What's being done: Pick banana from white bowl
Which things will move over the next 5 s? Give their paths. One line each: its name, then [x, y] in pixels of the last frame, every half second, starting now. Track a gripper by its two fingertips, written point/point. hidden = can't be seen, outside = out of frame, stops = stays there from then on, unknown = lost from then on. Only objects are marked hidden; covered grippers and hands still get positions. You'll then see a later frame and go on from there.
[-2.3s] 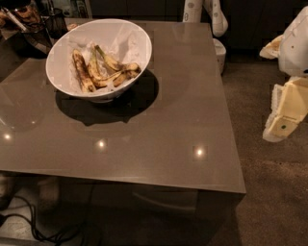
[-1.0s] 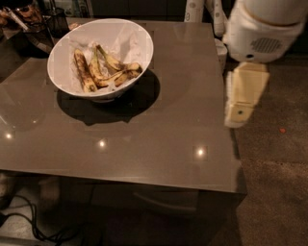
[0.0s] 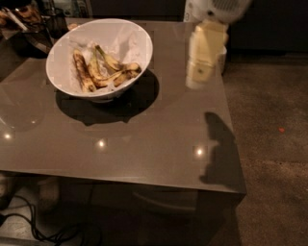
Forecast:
robot gripper: [193, 86]/[192, 7] [183, 70]/[185, 2] [173, 64]/[176, 0] [152, 59]/[157, 0] [108, 45]/[118, 0] [97, 42]/[109, 0] [86, 42]/[100, 0] [82, 44]/[99, 0] [86, 45]/[106, 0] [92, 50]/[115, 7] [94, 55]/[119, 14]

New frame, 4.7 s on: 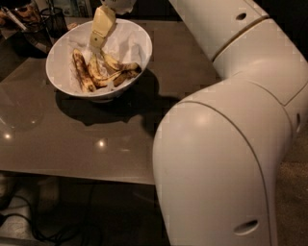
robot gripper: [94, 51]/[117, 10] [94, 57]/[119, 16] [94, 63]/[121, 23] [98, 63]/[120, 30] [102, 65]/[121, 37] [105, 68]/[123, 43] [108, 70]/[125, 49] [111, 71]/[127, 52] [112, 72]/[127, 56] [110, 74]/[123, 61] [109, 75]/[121, 64]

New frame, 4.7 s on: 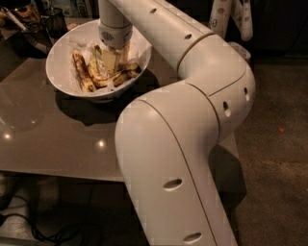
brown-spotted banana: [117, 63] [117, 63] [116, 63] [116, 63] [117, 62] [120, 58] [121, 57] stops
white bowl: [99, 60] [99, 60] [99, 60] [99, 60] [102, 61] [106, 62] [109, 62] stops
robot gripper: [109, 74]/[122, 63] [109, 75]/[120, 65] [109, 75]/[118, 66] [108, 75]/[118, 66] [111, 72]/[118, 61] [113, 66]/[119, 54] [112, 64]/[119, 51] [110, 63]/[117, 50] [104, 61]/[112, 48] [105, 61]/[112, 46] [107, 59]/[115, 43]

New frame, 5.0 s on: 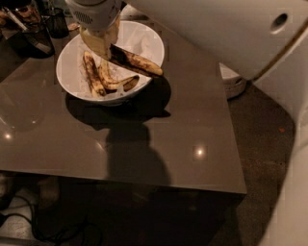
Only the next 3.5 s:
brown-spotted banana: [120, 56] [121, 57] [122, 58] [121, 59] [114, 59] [109, 60] [109, 71] [108, 80]
robot gripper: [107, 59]/[115, 43] [108, 57]/[116, 42] [109, 56]/[117, 40] [108, 56]/[116, 40] [101, 56]/[109, 39] [95, 57]/[104, 39] [93, 69]/[103, 50] [92, 79]/[102, 59]

